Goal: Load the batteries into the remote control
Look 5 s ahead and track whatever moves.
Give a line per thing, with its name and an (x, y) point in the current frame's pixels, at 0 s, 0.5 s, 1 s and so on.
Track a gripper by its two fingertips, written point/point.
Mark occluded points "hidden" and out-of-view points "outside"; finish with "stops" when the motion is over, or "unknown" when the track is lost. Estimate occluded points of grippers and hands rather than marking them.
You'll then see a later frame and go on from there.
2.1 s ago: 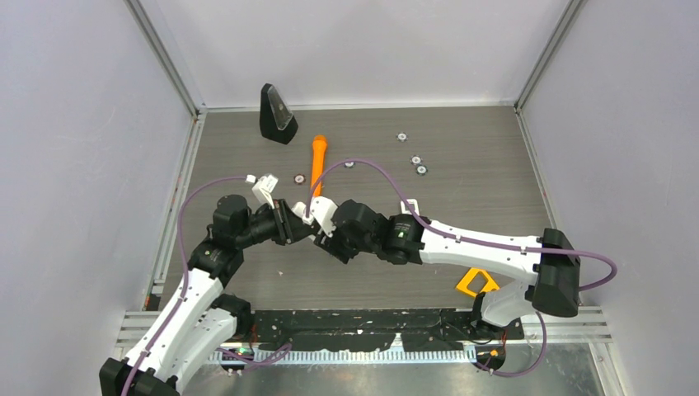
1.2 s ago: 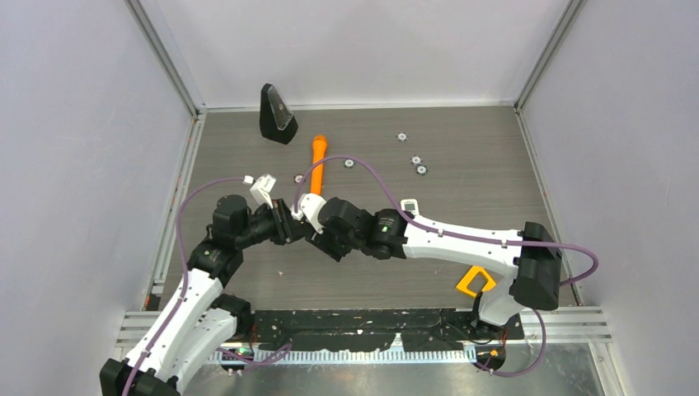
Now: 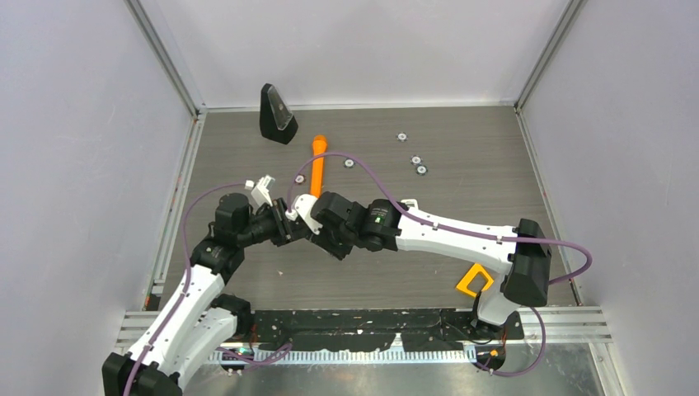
white remote with red face: (312, 222) (313, 222) (315, 224) (318, 225) (318, 222) (313, 213) (310, 210) (307, 207) (304, 204) (299, 197) (299, 193)
robot's left gripper: (316, 230)/(318, 229) (315, 231)/(317, 229) (315, 231)/(317, 228) (318, 227)/(319, 225) (316, 223)/(316, 220) (312, 214)/(312, 210) (310, 210)/(310, 207) (308, 208)/(307, 204) (306, 206)/(305, 203) (302, 198)/(301, 195) (300, 193)/(300, 189)
robot's right gripper: (329, 248)/(333, 239) (326, 252)/(334, 236) (323, 251)/(332, 235) (321, 235)/(334, 221) (353, 203)/(368, 202) (336, 201)/(345, 207) (333, 200)/(341, 208) (331, 204)/(340, 212) (325, 209)/(329, 213) (320, 201)/(321, 204) (314, 193)/(316, 197)

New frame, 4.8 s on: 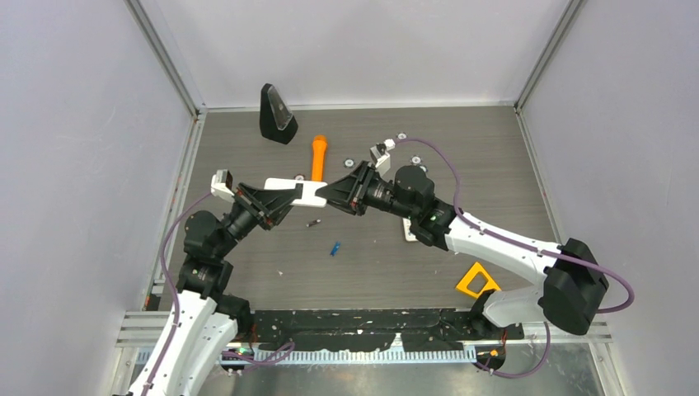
white remote with red face: (296, 193) (306, 195) (314, 206) (318, 216) (317, 222) (334, 202) hidden hidden hidden hidden (371, 199)
robot's left gripper: (301, 194)/(300, 191) (309, 196)/(309, 193) (316, 203)/(316, 201) (319, 219)/(319, 220) (320, 224)/(320, 225) (308, 214)/(321, 216) (267, 225)/(294, 217) (262, 228)/(289, 220) (262, 228)/(290, 220) (259, 228)/(287, 219) (255, 222)/(284, 217)
robot's right gripper: (315, 195)/(317, 198) (312, 200)/(319, 209) (339, 209)/(345, 208) (342, 237)/(345, 225) (331, 240)/(332, 234) (341, 223)/(344, 220) (387, 216)/(393, 215) (385, 209)/(390, 207) (371, 214)/(386, 206) (370, 224)/(391, 217) (396, 228)/(427, 223)

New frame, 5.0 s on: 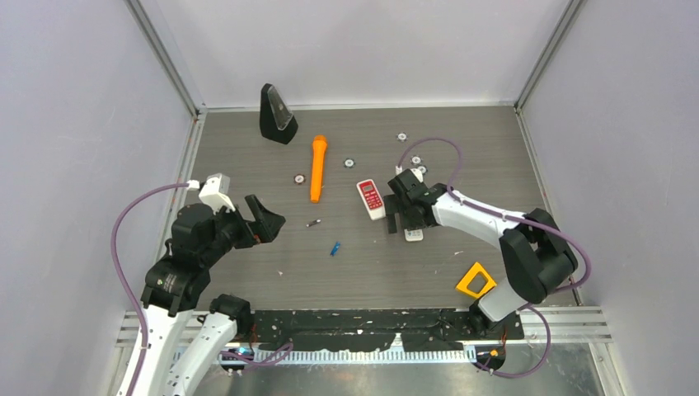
white remote with beige back: (412, 221) (409, 219) (389, 217) (343, 213) (324, 211) (314, 215) (310, 221) (303, 222) (306, 229) stops
robot's left gripper: (255, 222)/(284, 217) (257, 223)/(286, 218) (269, 216)/(294, 217) (307, 194)/(314, 205) (313, 196)/(310, 223) (319, 195)/(321, 210) (317, 204)/(321, 207) (296, 206)/(305, 199) (295, 214)/(304, 204) (298, 214)/(307, 205) (305, 220)/(314, 228)
robot's right gripper: (396, 229)/(427, 224) (401, 228)/(418, 227) (381, 220)/(396, 218) (340, 221)/(338, 214) (328, 229)/(320, 224) (316, 232)/(313, 228) (315, 236)/(315, 230) (311, 226)/(326, 206) (304, 242)/(320, 222) (305, 240)/(309, 234) (321, 246)/(322, 242)

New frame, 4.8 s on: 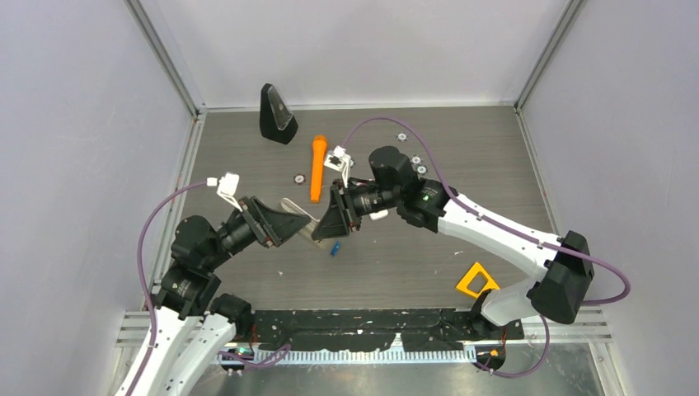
white remote with beige back: (307, 224) (317, 242) (324, 251) (328, 249) stops
beige battery cover: (320, 237) (333, 253) (341, 260) stops
robot's left gripper: (299, 214)/(310, 215) (311, 228)/(314, 242) (315, 240)/(315, 248) (318, 246)/(318, 249) (320, 239)/(322, 240) (324, 260)/(327, 258) (321, 257)/(324, 255) stops
robot's right gripper: (314, 236)/(316, 231) (331, 259)/(330, 256) (338, 261)/(336, 258) (340, 259)/(339, 256) (342, 239)/(350, 230) (361, 234)/(374, 235) (347, 250)/(353, 251) (340, 249)/(347, 251) stops

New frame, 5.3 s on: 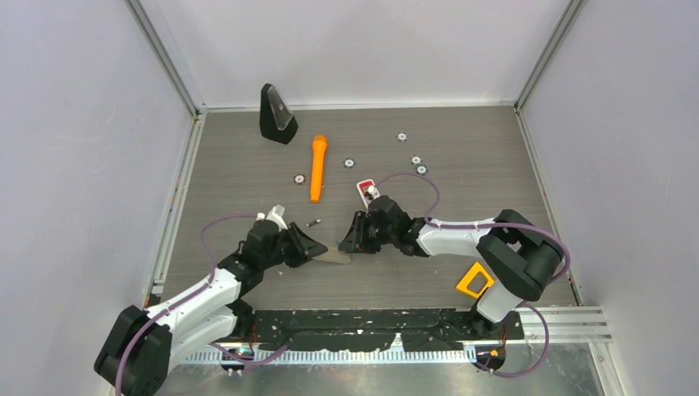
robot's right gripper: (340, 248)/(347, 250) (342, 253)/(349, 254) (342, 249)/(348, 250) (342, 247)/(350, 249) (342, 248)/(350, 249) (342, 246)/(351, 248) (339, 244)/(348, 247) (339, 245)/(350, 248) (339, 245)/(351, 248) (338, 242)/(349, 245) (334, 235)/(344, 239)

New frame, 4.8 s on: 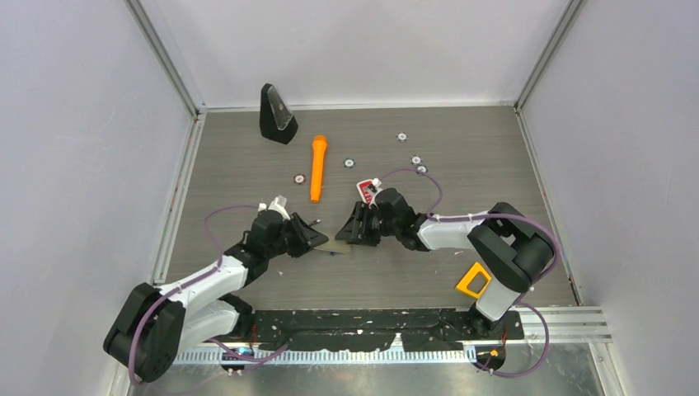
beige battery cover: (340, 247) (338, 240) (340, 236) (344, 233) (349, 230) (357, 229) (365, 228) (368, 228) (368, 228) (368, 228) hidden
robot's left gripper: (322, 244)/(326, 241) (318, 238)/(322, 235) (315, 240)/(320, 236) (313, 243)/(318, 239) (314, 244)/(319, 241) (312, 240)/(318, 239) (319, 230)/(324, 231) (327, 245)/(329, 249) (327, 247)/(329, 252) (319, 241)/(323, 246) (319, 250)/(321, 256)
robot's right gripper: (336, 238)/(347, 242) (332, 231)/(340, 235) (332, 230)/(338, 235) (334, 229)/(340, 234) (357, 219)/(370, 222) (381, 239)/(399, 239) (366, 242)/(381, 236) (366, 258)/(364, 237) (382, 283)/(361, 256) (383, 292)/(359, 263) (346, 257)/(348, 233)

